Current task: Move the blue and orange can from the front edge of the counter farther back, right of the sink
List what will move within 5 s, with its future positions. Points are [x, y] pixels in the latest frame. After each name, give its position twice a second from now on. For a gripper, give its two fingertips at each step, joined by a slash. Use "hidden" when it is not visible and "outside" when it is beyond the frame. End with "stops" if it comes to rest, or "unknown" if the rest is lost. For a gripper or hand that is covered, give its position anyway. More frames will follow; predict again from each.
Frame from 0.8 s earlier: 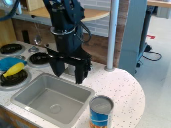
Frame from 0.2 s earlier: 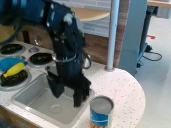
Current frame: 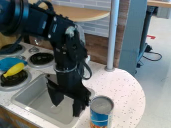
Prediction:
blue and orange can: [101, 115] [101, 115] [101, 115] [101, 115] [101, 115] [101, 109] [102, 103] [103, 97] [107, 92] [108, 91] [109, 90]
black robot gripper: [56, 106]/[76, 117] outside outside outside outside outside [89, 112]/[107, 119] [91, 105]/[108, 111] [96, 98]/[112, 104] [97, 99]/[114, 105] [90, 104]/[109, 111]

